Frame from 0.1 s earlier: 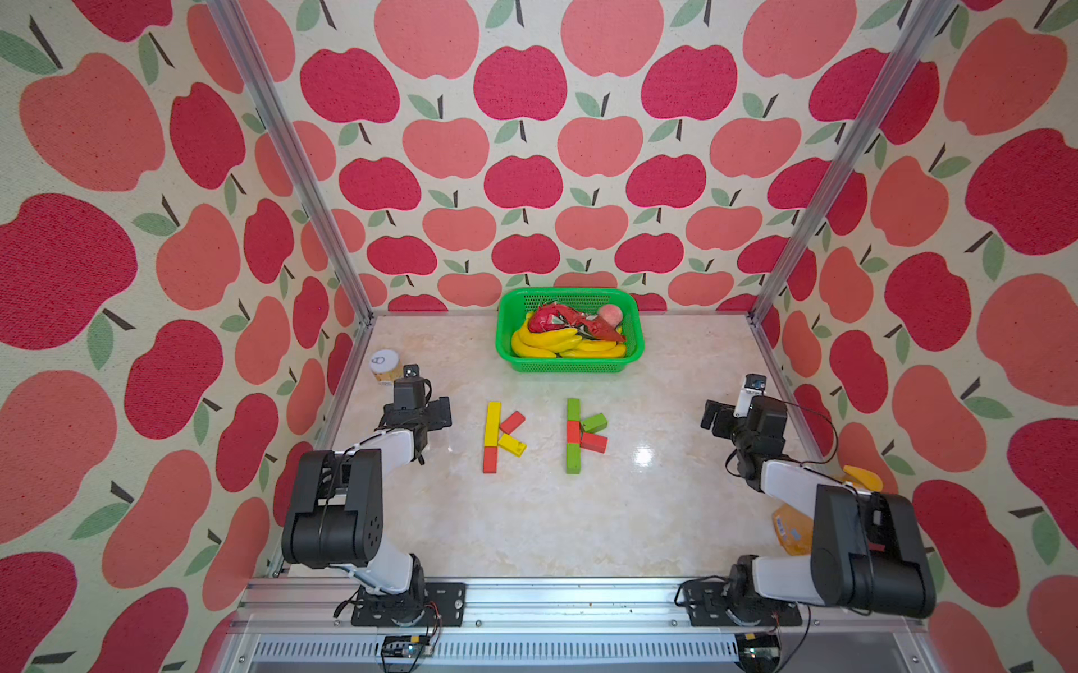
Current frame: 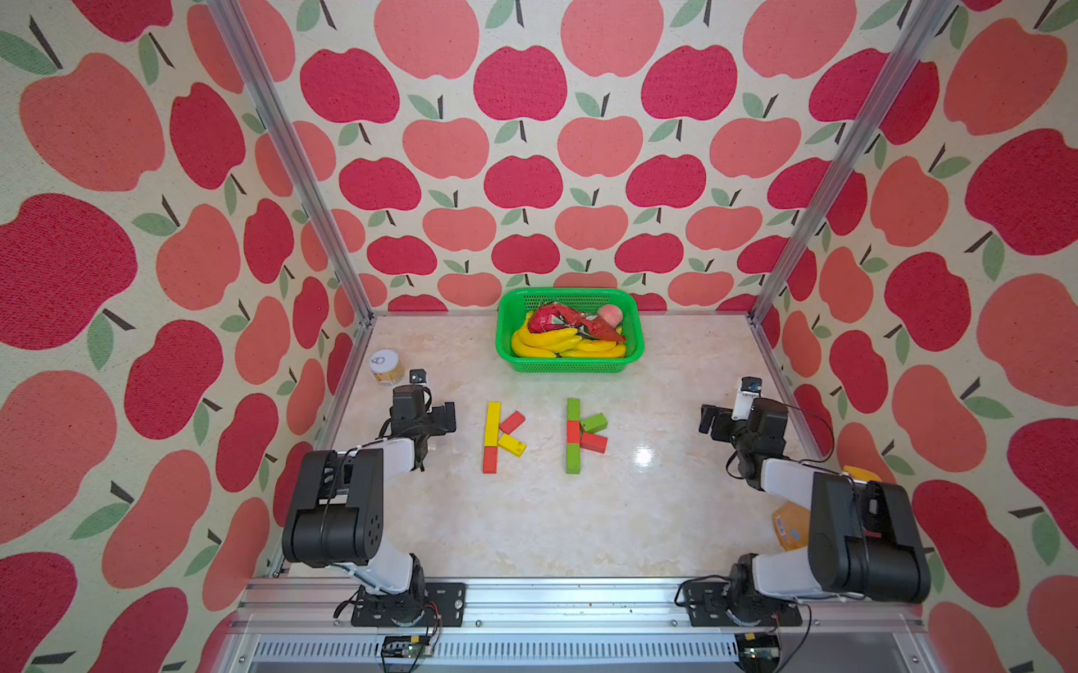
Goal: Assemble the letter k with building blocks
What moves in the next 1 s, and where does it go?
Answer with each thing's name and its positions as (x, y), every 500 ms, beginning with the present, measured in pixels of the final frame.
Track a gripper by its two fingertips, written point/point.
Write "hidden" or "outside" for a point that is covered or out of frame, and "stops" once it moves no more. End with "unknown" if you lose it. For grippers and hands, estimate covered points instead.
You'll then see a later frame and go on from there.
robot's left gripper: (411, 411)/(449, 408) (434, 404)/(470, 411) (429, 403)/(466, 409)
robot's right gripper: (703, 406)/(743, 412) (684, 404)/(721, 404) (684, 403)/(723, 404)

